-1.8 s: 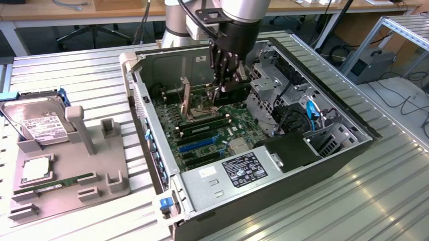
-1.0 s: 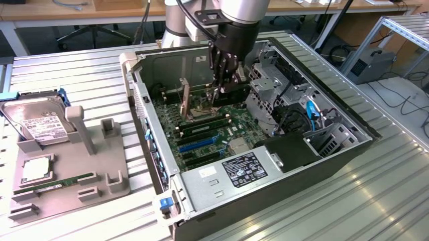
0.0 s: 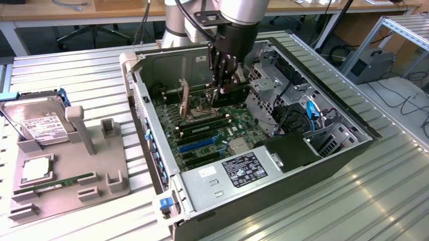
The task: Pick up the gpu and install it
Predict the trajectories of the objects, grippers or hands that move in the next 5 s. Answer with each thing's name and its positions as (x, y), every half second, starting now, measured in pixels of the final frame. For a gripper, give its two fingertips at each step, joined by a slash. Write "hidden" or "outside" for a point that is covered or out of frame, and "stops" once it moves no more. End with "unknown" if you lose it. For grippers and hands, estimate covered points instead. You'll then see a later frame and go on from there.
graphics card with metal bracket: (217, 98) (216, 98) (215, 99) (215, 100) (214, 100) (213, 101) (212, 102) (212, 103) (211, 104) stops
gripper: (217, 92)/(220, 98) (216, 93)/(219, 98) (216, 93)/(219, 99) (215, 94)/(218, 99) (214, 95)/(217, 100) (213, 96)/(216, 101) (212, 97)/(215, 102) (212, 97)/(215, 103) stops

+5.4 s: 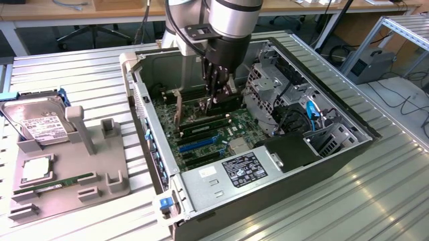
graphics card with metal bracket: (210, 107) (210, 108) (210, 109) (210, 110) (210, 111) (209, 112) (208, 114) (208, 115) (206, 117) stops
gripper: (210, 101)/(213, 107) (210, 103)/(213, 108) (210, 104)/(213, 109) (210, 105)/(213, 110) (210, 106)/(213, 111) (209, 107)/(212, 112) (209, 108)/(212, 114) (208, 110)/(211, 115) (207, 111)/(210, 116) stops

